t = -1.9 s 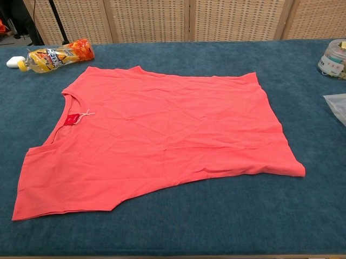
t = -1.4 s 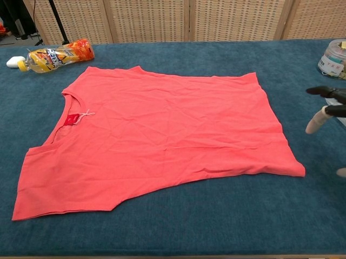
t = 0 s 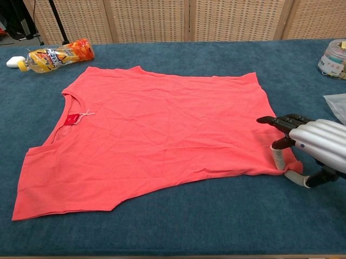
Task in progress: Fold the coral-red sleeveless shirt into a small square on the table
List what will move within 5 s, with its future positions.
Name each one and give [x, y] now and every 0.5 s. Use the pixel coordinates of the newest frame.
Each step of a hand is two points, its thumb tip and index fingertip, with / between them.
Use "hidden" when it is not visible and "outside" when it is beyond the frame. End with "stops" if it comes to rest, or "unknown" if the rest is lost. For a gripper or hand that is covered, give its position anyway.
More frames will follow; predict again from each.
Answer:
coral-red sleeveless shirt: [153, 135] [153, 135] [153, 135] [153, 135] [153, 135] [154, 134] [154, 134] [153, 134] [150, 135] [145, 142] [140, 159]
left hand: outside outside [1, 204]/[22, 155] [11, 209]/[48, 162] [27, 203]/[56, 172] [35, 198]/[50, 185] [37, 196]/[44, 190] [34, 192]/[37, 188] [22, 191]/[27, 186] [8, 198]/[13, 192] [1, 218]/[2, 212]
right hand: [285, 173]/[281, 169] [283, 170]/[279, 166] [282, 170]/[277, 166] [283, 168]/[278, 165] [283, 166]/[279, 163] [284, 164]/[279, 160] [284, 162]/[280, 159] [284, 160]/[279, 156] [282, 161]/[277, 157] [285, 175]/[280, 171] [299, 200]/[291, 195]

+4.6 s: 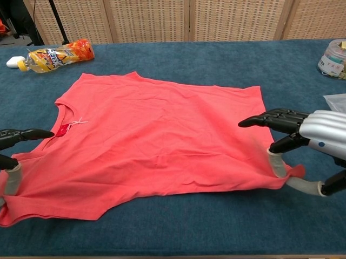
coral-red sleeveless shirt: [144, 145] [139, 162] [144, 146] [149, 131] [156, 120] [159, 114] stops
left hand: [4, 201]/[9, 195] [0, 222]/[0, 216] [19, 165]/[22, 161] [42, 117]/[47, 113] [67, 91]/[70, 87] [80, 81]/[82, 77] [84, 76]/[86, 73] [83, 75]/[84, 72] [83, 77]/[86, 67] [87, 76]/[91, 53] [98, 91]/[109, 67]
right hand: [287, 180]/[282, 176] [302, 205]/[294, 200] [287, 154]/[281, 149] [274, 115]/[269, 110] [268, 99]/[265, 95] [273, 97]/[265, 79] [293, 100]/[274, 48] [330, 100]/[310, 39] [338, 105]/[316, 42] stops

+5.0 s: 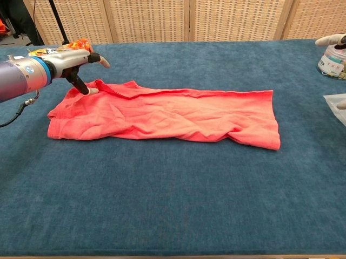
left hand: [98, 91]/[109, 67] [115, 92]/[125, 67] [111, 78]/[118, 54] [101, 70]/[106, 46] [88, 75]/[102, 47] [48, 98]/[66, 79] [46, 107]/[62, 92] [51, 113]/[67, 98] [56, 111]/[71, 99] [58, 110]/[65, 103] [57, 107]/[62, 101]
right hand: [337, 106]/[316, 43] [339, 103]/[319, 41] [341, 101]/[322, 39] [341, 99]/[323, 37] [340, 99]/[322, 36] [339, 101]/[320, 37] [338, 100]/[319, 37] [338, 98]/[321, 36] [338, 97]/[322, 36] stops

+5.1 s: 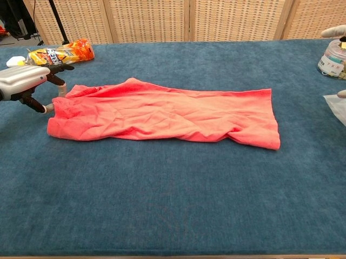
coral-red sleeveless shirt: [160, 113] [92, 110] [37, 107] [21, 104] [19, 99] [35, 90] [65, 98] [80, 107] stops
left hand: [56, 106]/[61, 100] outside outside outside outside outside [88, 70]/[95, 60] [105, 92]/[113, 81] [113, 93]/[126, 58] [89, 91]/[102, 58] [81, 100]/[91, 83]
right hand: [337, 94]/[322, 34] [337, 95]/[320, 35] [336, 96]/[319, 35] [336, 94]/[319, 33] [337, 93]/[320, 31] [339, 89]/[323, 27] [342, 84]/[327, 21] [345, 81]/[330, 16] stops

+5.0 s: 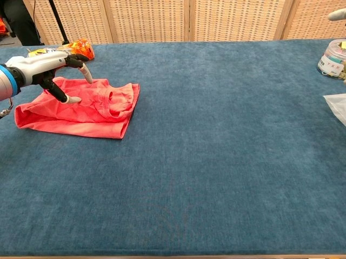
left hand: [81, 100]/[91, 83] [89, 98]/[94, 90] [86, 95]/[91, 88] [78, 122]/[85, 115] [62, 137]/[68, 123] [60, 125]/[77, 85] [53, 109]/[68, 59] [45, 108]/[57, 62] [39, 121]/[53, 79] [31, 112]/[40, 68] [26, 93]/[31, 44]

